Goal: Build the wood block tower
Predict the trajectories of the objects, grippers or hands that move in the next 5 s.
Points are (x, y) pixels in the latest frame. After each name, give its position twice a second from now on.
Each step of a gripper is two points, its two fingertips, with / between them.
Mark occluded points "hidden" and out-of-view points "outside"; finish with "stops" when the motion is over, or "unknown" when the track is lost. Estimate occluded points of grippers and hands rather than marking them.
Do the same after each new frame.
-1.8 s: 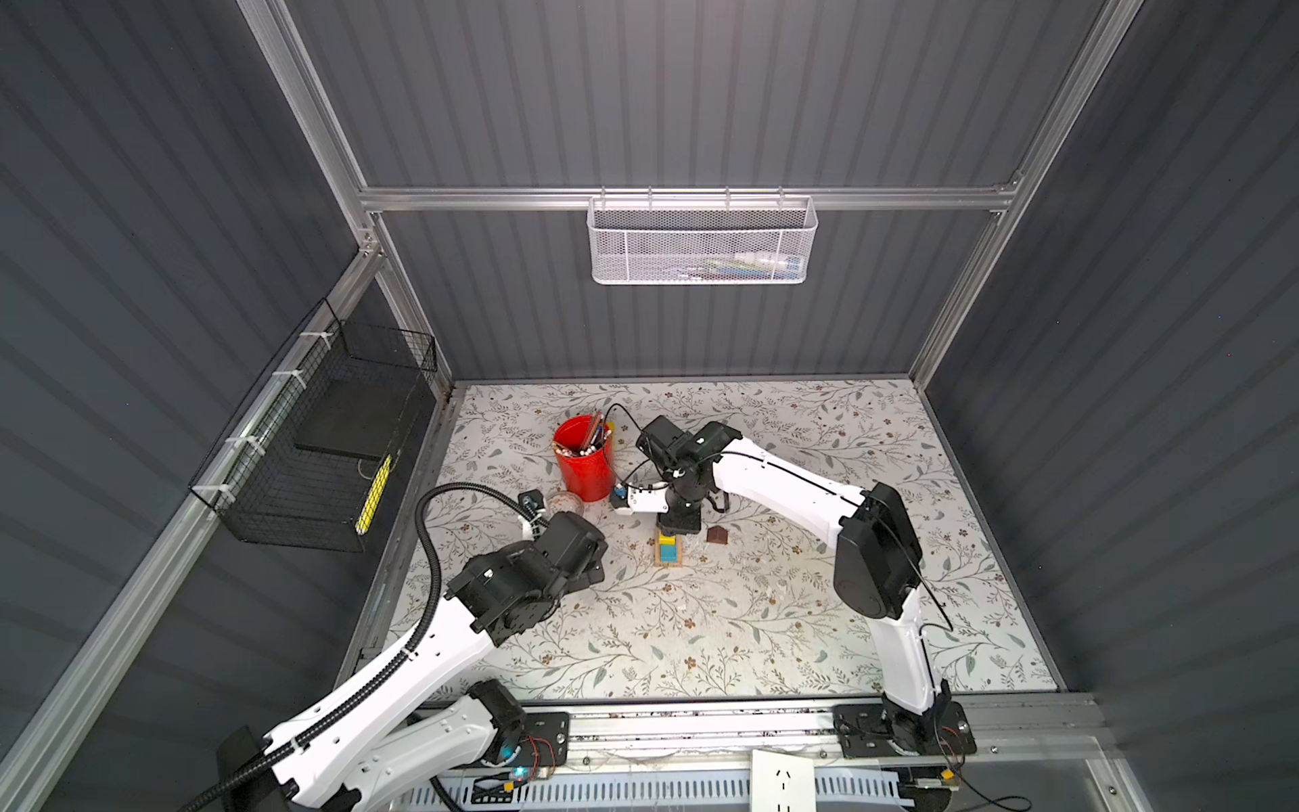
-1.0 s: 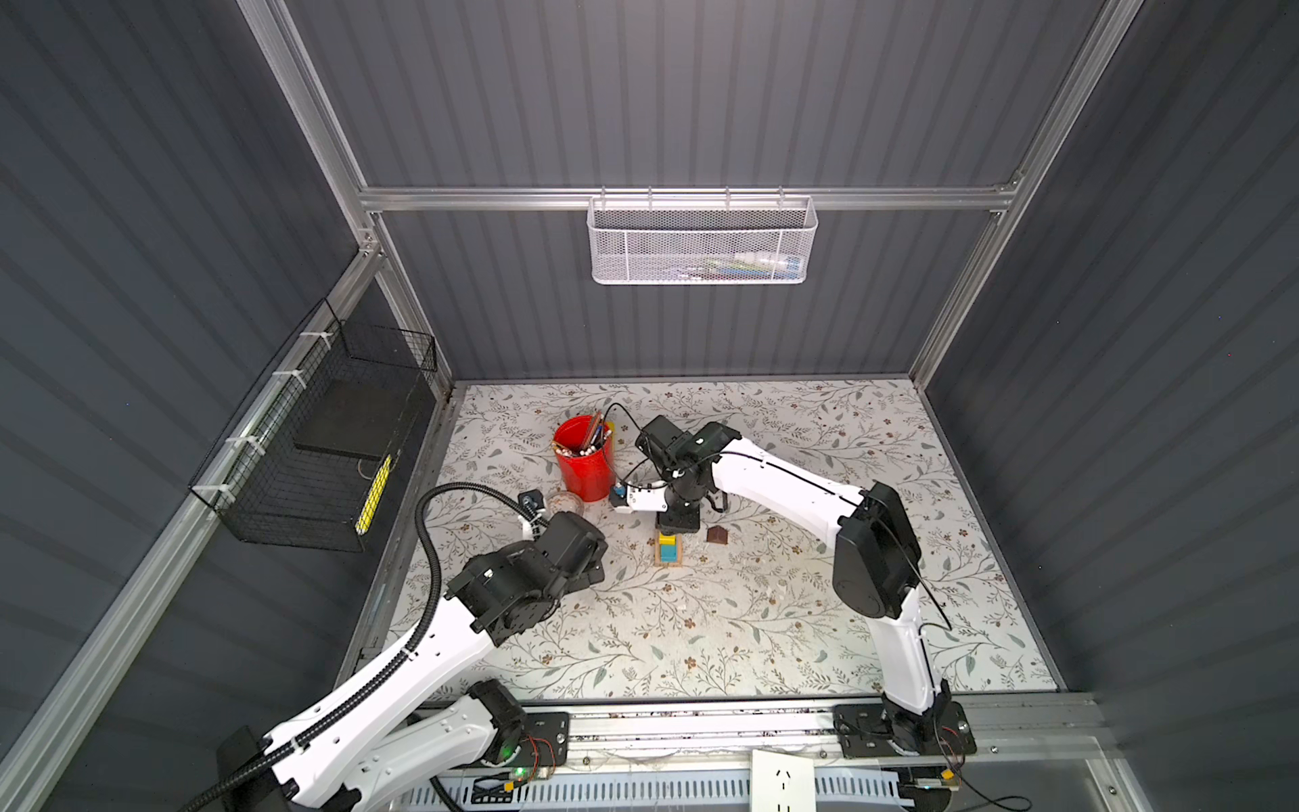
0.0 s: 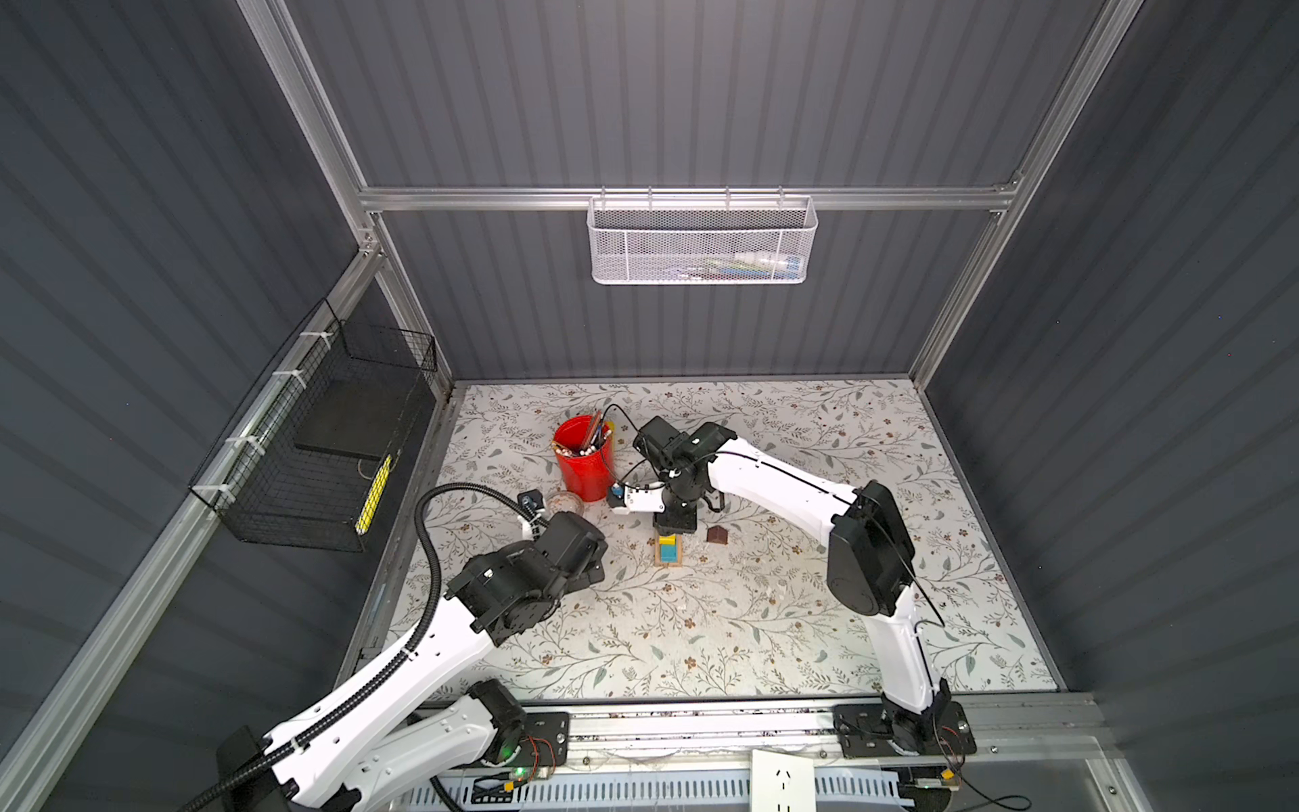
robot's left gripper: (531, 567)/(588, 551) (531, 567)/(588, 551) (532, 564)/(590, 549) (556, 555)/(612, 543) stops
robot's right gripper: (662, 535)/(663, 519) (662, 540)/(663, 514) (667, 510)/(682, 468) (720, 515)/(755, 496) (727, 541)/(764, 526) (721, 551)/(755, 533) (714, 542)/(743, 525) (712, 532)/(731, 520) (711, 531)/(725, 522) (716, 528)/(727, 521) (719, 506)/(731, 498)

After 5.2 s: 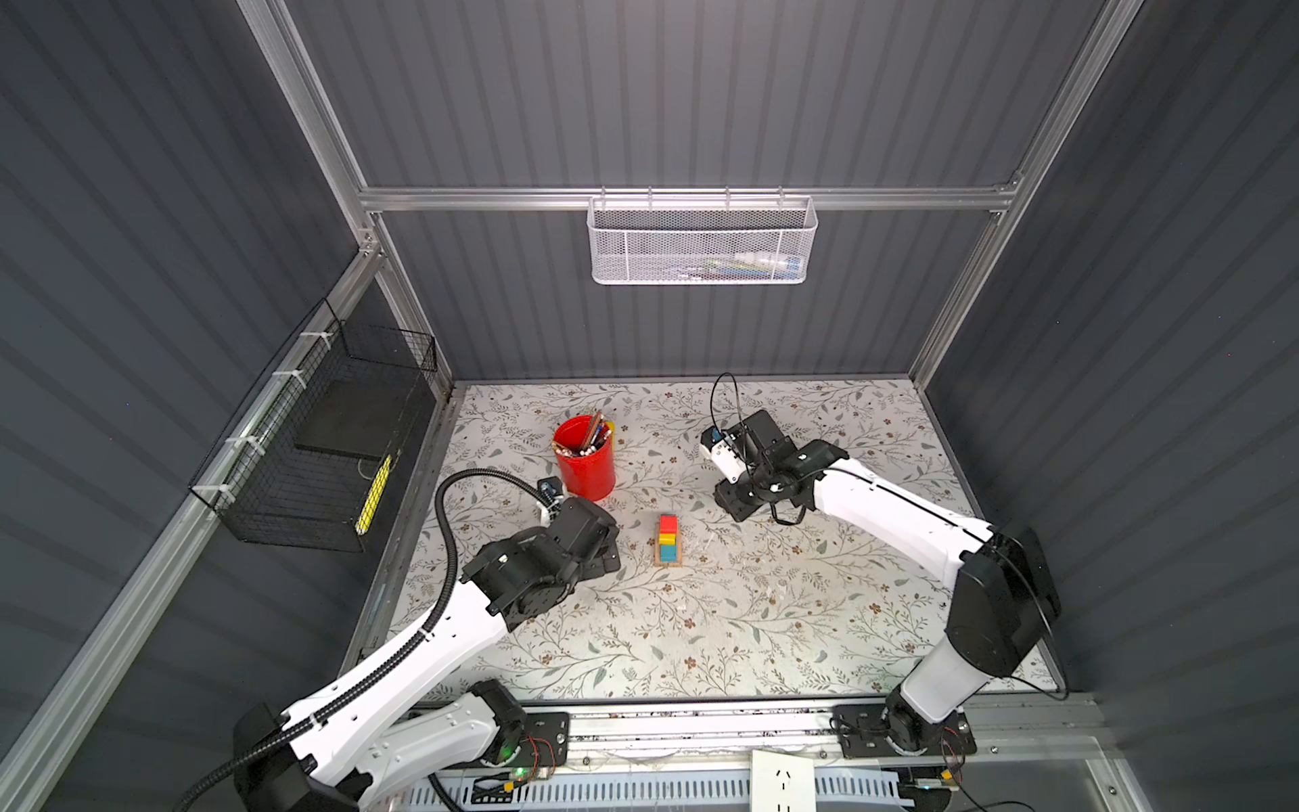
robot's left gripper: (550, 553)/(607, 540) (537, 559)/(594, 546) (526, 564)/(584, 548) stops
robot's right gripper: (717, 502)/(729, 493) (674, 512)/(681, 497) (660, 520)/(664, 505) (664, 528)/(667, 513) (664, 531)/(666, 516) stops

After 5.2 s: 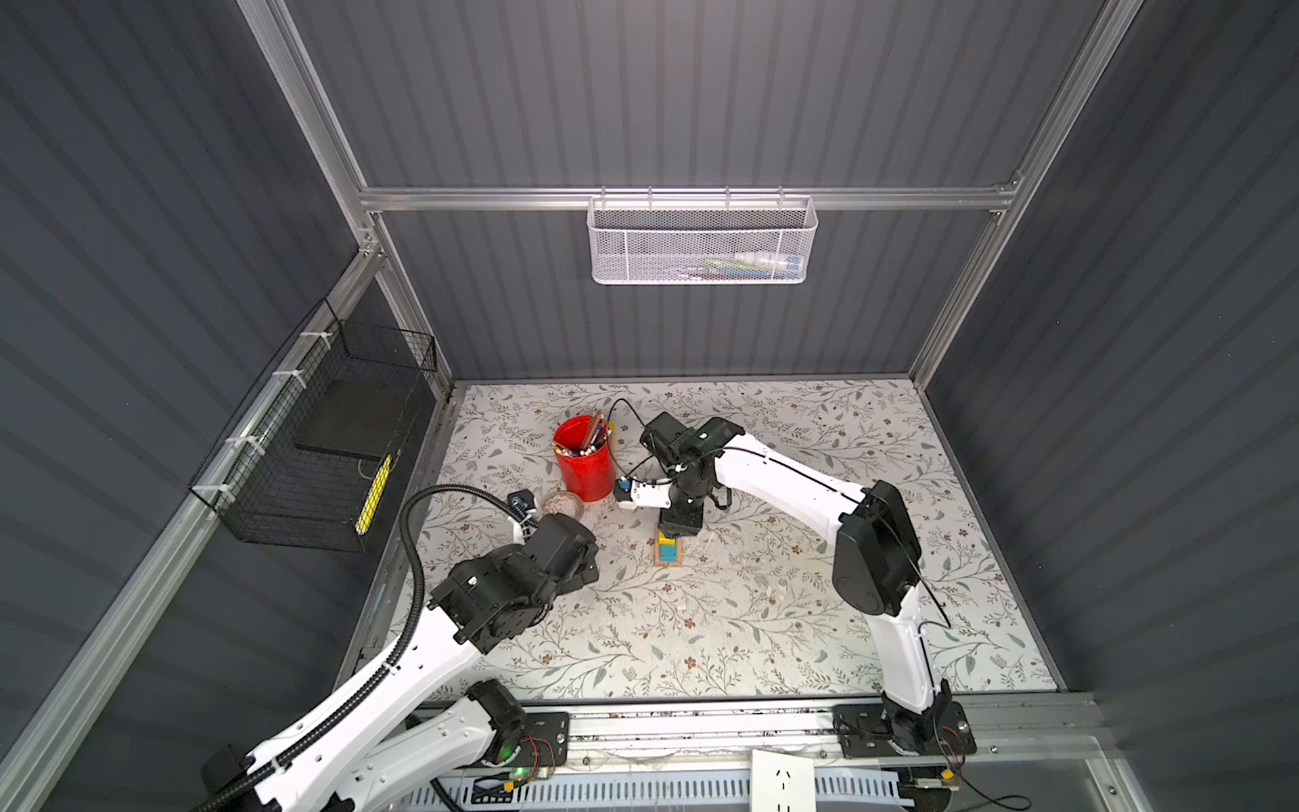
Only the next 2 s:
robot's left gripper: (524, 566)/(583, 549) (523, 564)/(582, 547) (496, 543)/(555, 522) (452, 537)/(503, 515) (492, 518)/(540, 509)
robot's right gripper: (668, 539)/(671, 514) (662, 530)/(669, 497) (762, 475)/(808, 453) (868, 503)/(921, 520) (848, 490)/(897, 498)

